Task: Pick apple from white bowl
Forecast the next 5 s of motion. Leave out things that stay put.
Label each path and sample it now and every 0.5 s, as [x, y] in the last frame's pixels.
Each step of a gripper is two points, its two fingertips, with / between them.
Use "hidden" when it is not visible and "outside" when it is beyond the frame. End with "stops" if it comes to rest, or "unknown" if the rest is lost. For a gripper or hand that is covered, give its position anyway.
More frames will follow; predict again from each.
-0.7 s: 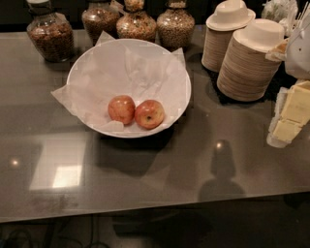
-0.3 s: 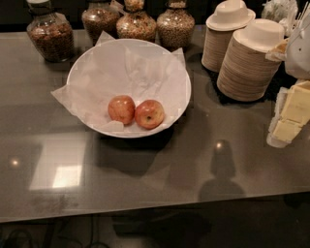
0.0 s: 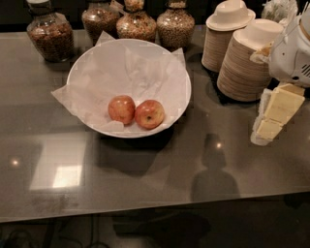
robot gripper: [258, 141]/[251, 58] [219, 133]/[211, 57] [206, 129]/[199, 54] [200, 126]/[194, 51] [183, 120]/[175, 49] [175, 118]/[169, 60] [167, 116]/[162, 72] [160, 116]/[156, 81] [155, 122]/[150, 89] [151, 125]/[146, 96] [150, 124]/[145, 99]

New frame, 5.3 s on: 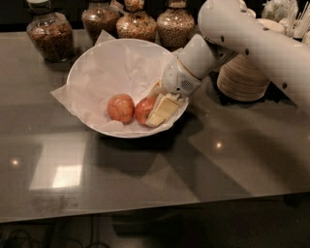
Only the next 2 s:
red apple: [149, 111] [151, 110] [151, 101] [149, 88] [151, 76]
robot gripper: [150, 124]/[145, 100] [152, 124]/[147, 100] [152, 115]/[145, 91] [152, 104]/[141, 76] [155, 93]/[141, 62]

